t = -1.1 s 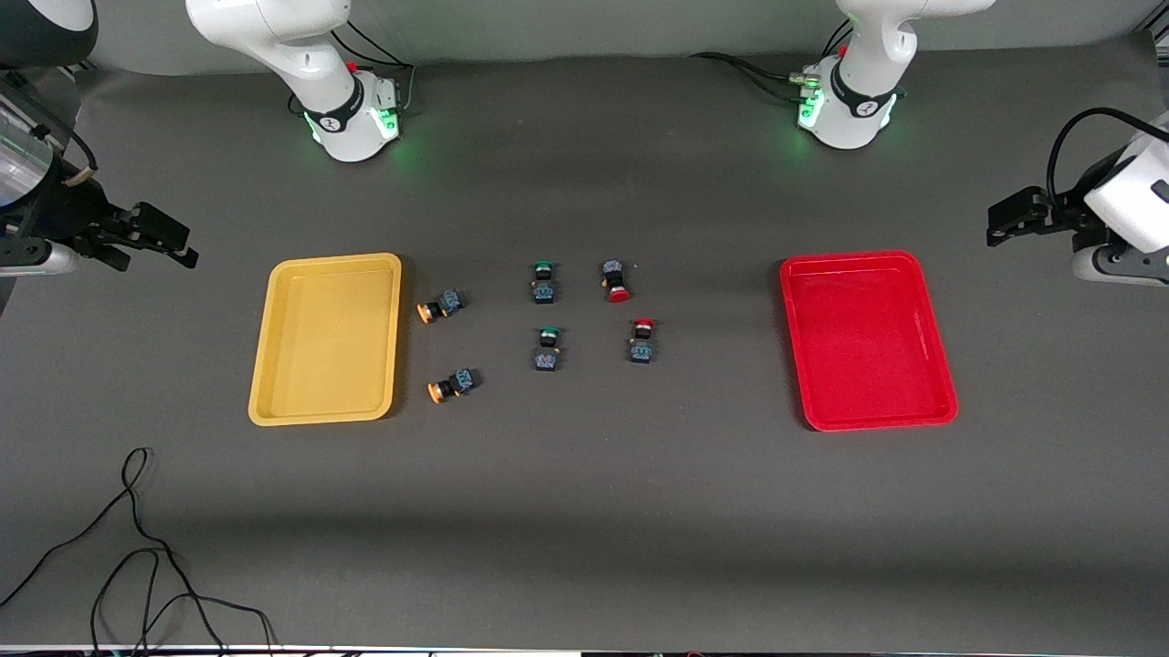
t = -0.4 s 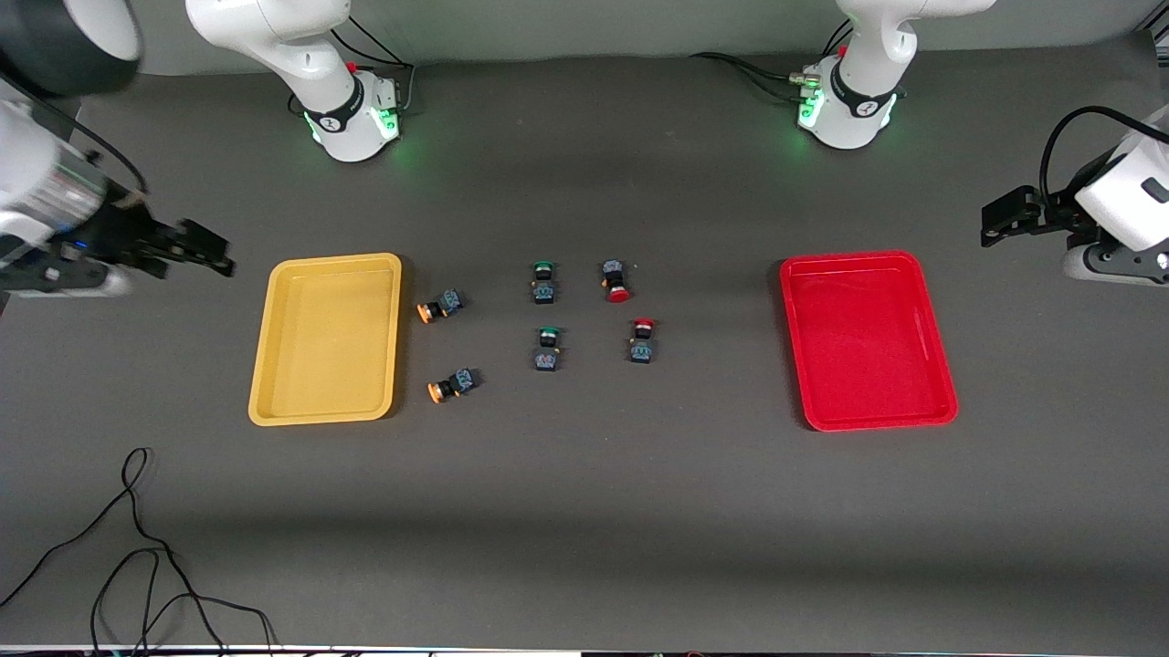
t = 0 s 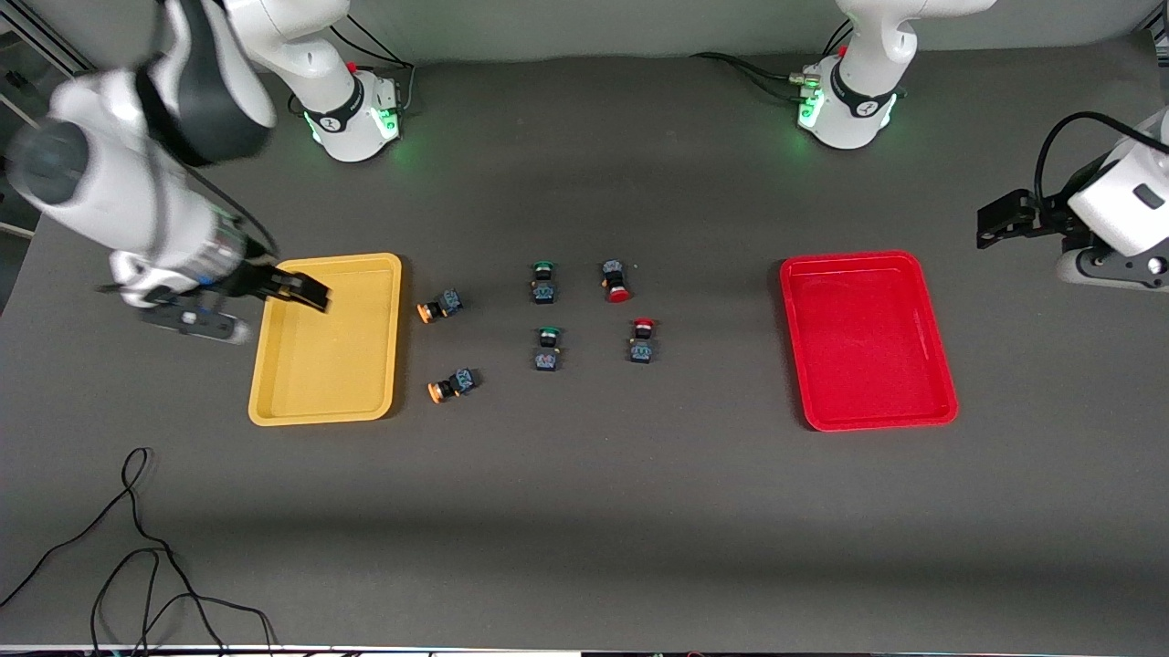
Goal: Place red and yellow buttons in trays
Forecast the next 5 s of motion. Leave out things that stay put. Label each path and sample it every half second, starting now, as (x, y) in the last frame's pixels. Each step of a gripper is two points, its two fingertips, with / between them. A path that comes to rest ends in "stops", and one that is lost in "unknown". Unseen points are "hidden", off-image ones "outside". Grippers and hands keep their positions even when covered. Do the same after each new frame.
yellow button: (438, 307) (438, 307) (438, 307) (439, 307) (433, 308) (364, 304) (338, 301) (343, 299) hidden hidden hidden
large red button: (616, 281) (616, 281) (616, 281) (616, 281) hidden hidden hidden (644, 292) (709, 307) (775, 322) (826, 334)
robot's left gripper: (983, 242)/(1061, 249) (936, 261)/(1009, 266) (746, 265)/(808, 267) (617, 255)/(673, 252) (598, 291)/(648, 286) (603, 290)/(647, 287) (607, 292)/(636, 287) (634, 302)/(650, 298) (736, 295)/(754, 293) (835, 331)/(852, 331) (813, 347)/(840, 348)
robot's right gripper: (270, 295)/(324, 306) (379, 291)/(419, 316) (416, 292)/(447, 322) (434, 297)/(456, 319) (439, 305)/(452, 318) (350, 301)/(364, 315) (334, 296)/(348, 308) (324, 297)/(354, 324) (376, 336)/(407, 372) (425, 374)/(454, 409) (442, 370)/(468, 403)

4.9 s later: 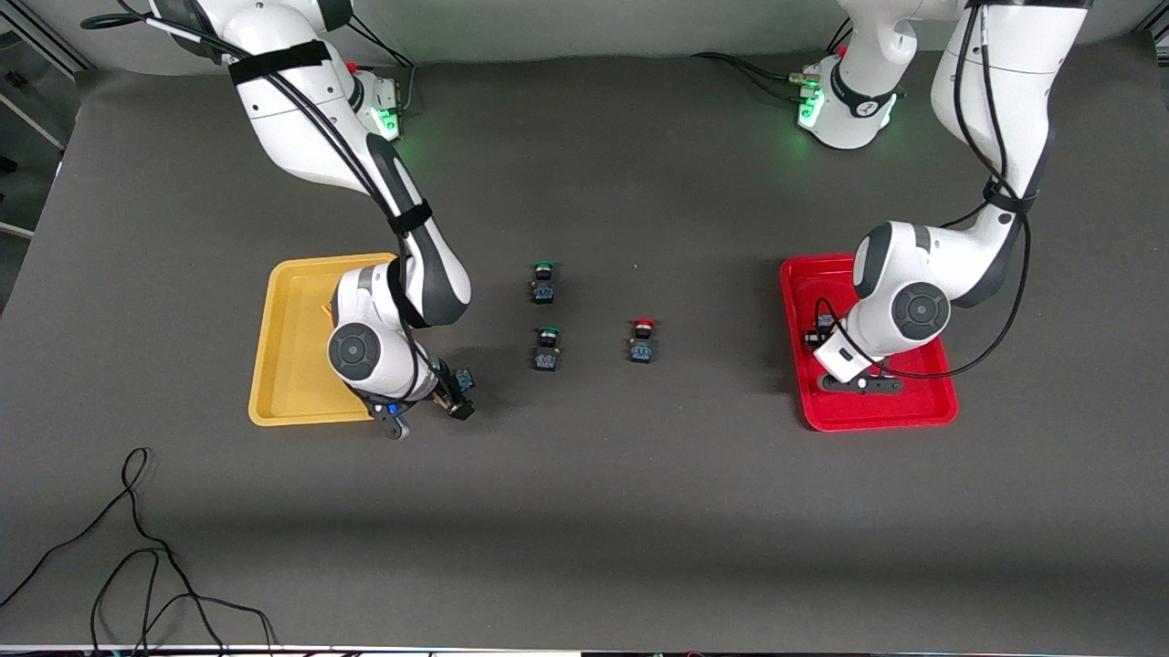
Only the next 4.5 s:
yellow button: (451, 385) (450, 384) (383, 367) (325, 361) (345, 367) stops
small red button: (641, 341) (641, 341) (641, 341) hidden hidden hidden (732, 341) (873, 347) (904, 350) (901, 352)
robot's left gripper: (816, 346)/(835, 347) (822, 342)/(874, 344) (744, 338)/(800, 340) (623, 353)/(673, 350) (621, 355)/(664, 350) (634, 353)/(655, 349) (725, 357)/(749, 354) (878, 348)/(902, 348) (887, 355)/(912, 354) (916, 342)/(972, 339)
robot's right gripper: (439, 371)/(466, 405) (449, 377)/(461, 393) (400, 359)/(415, 375) (321, 358)/(337, 371) (318, 355)/(346, 377) (262, 341)/(299, 366) (169, 294)/(224, 301) (134, 278)/(195, 276) (124, 279)/(186, 277) (94, 275)/(159, 275)

